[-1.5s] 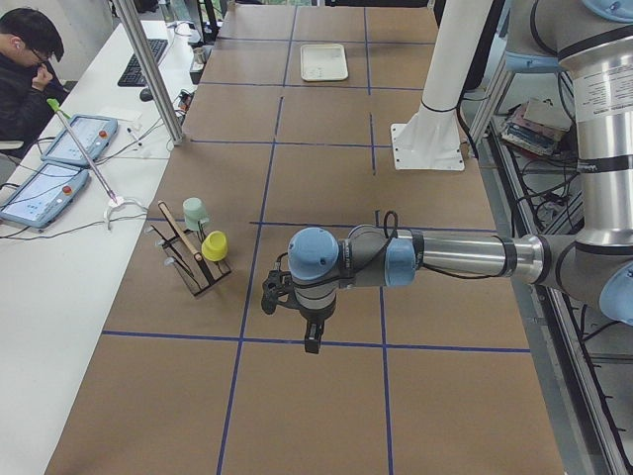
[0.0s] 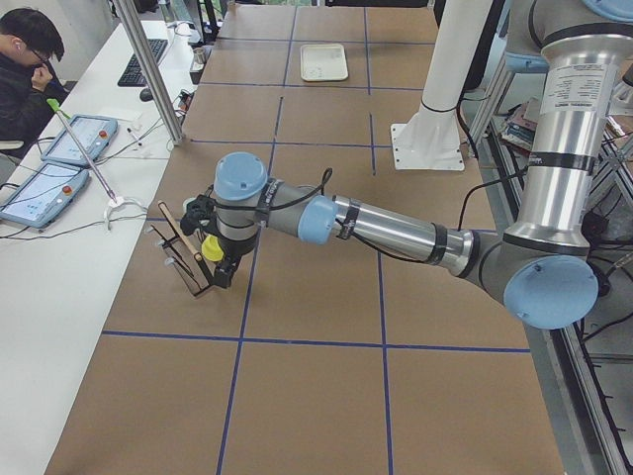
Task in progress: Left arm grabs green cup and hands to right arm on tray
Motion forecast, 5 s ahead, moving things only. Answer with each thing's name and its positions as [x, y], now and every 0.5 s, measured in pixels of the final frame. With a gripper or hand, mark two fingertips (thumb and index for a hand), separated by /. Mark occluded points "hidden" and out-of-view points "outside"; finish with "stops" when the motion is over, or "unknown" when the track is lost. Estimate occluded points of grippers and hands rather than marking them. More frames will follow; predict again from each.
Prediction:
pale green cup: [195, 213] [195, 213] [195, 213] [195, 213] [195, 213] [194, 206] [193, 197] [192, 188] [204, 183] [217, 181] hidden
robot's left gripper: [227, 283]/[244, 252] [209, 225]/[225, 200] [197, 198]/[207, 178] [186, 209]/[196, 189] [189, 218]/[198, 199] [189, 223]/[198, 204] [187, 219]/[194, 205] [183, 200]/[190, 185] [197, 183]/[203, 166] [217, 189]/[220, 170] [243, 187]/[242, 167]
robot's right gripper: [330, 11]/[327, 4] [330, 11]/[327, 4] [330, 11]/[328, 4] [330, 12]/[328, 4] [330, 12]/[328, 4] [330, 12]/[328, 4] [330, 12]/[328, 4] [330, 12]/[328, 4] [330, 12]/[327, 5] [324, 18]/[321, 12] [317, 35]/[317, 32]

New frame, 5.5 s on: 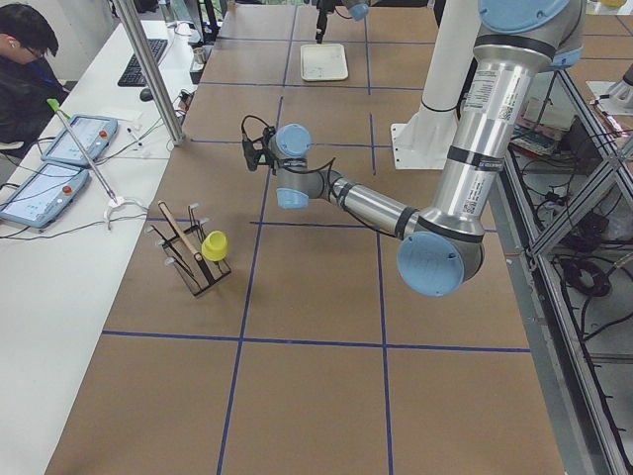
pale green cup: hidden [301, 126] [320, 106] [335, 92] [340, 89] stops
robot's left gripper: [270, 165]/[266, 146] [298, 140]/[293, 122] [323, 115]/[318, 97] [336, 104]/[331, 87] [339, 102]/[333, 86] [340, 102]/[335, 86] [340, 103]/[335, 87] [340, 102]/[335, 86] [340, 103]/[335, 86] [340, 103]/[334, 87] [340, 109]/[332, 87]
robot's right gripper: [317, 43]/[318, 47] [330, 47]/[331, 59] [345, 53]/[344, 73] [343, 54]/[343, 76] [335, 63]/[336, 85] [333, 65]/[334, 87] [336, 69]/[337, 89] [338, 77]/[339, 88] [339, 80]/[339, 87] stops

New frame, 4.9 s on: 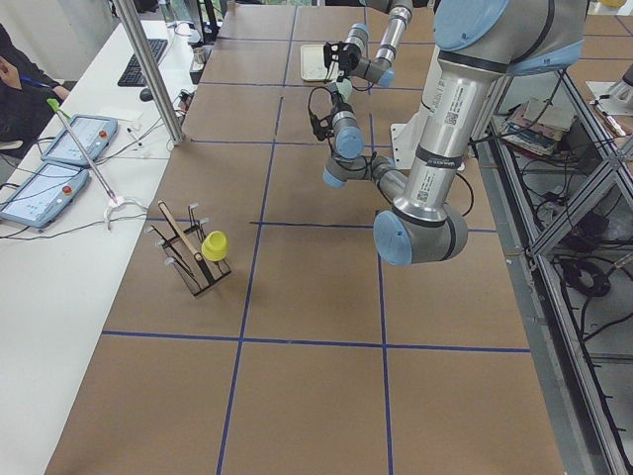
pale green cup: [342, 89] [335, 98] [327, 107] [319, 104] [311, 81] [307, 44] [311, 41] [315, 41] [319, 42] [322, 50] [324, 55]
person's hand: [1, 61]/[5, 58] [1, 61]/[6, 59] [2, 61]/[6, 59] [18, 66]/[24, 67] [40, 73]/[47, 77] outside outside outside outside outside outside
robot's left gripper: [340, 109]/[333, 87] [323, 111]/[315, 88] [293, 126]/[283, 102] [272, 161]/[264, 137] [261, 193]/[262, 169] [264, 234]/[275, 212] [289, 300]/[301, 270] [326, 335]/[331, 299] stops
robot's right gripper: [337, 82]/[338, 83] [338, 83]/[338, 84] [330, 96]/[330, 97] [311, 108]/[312, 108] [310, 81]/[310, 81] [307, 47]/[307, 46] [314, 29]/[314, 29] [317, 33]/[317, 32] [319, 47]/[319, 46] [324, 56]/[324, 55] [324, 61]/[322, 54]

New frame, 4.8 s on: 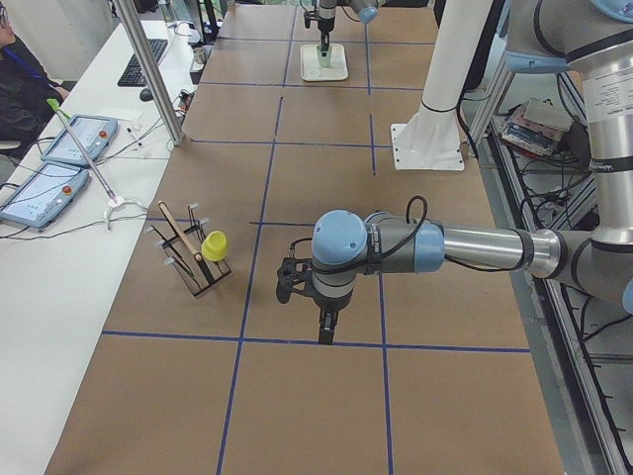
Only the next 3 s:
robot's left gripper: [325, 337]/[331, 300] [325, 336]/[330, 299] [322, 336]/[329, 299] [322, 336]/[328, 299] [326, 339]/[332, 302] [335, 345]/[339, 307] [336, 346]/[340, 308]
robot's right gripper: [324, 60]/[323, 56] [323, 54]/[322, 44] [325, 22]/[321, 12] [340, 4]/outside stops

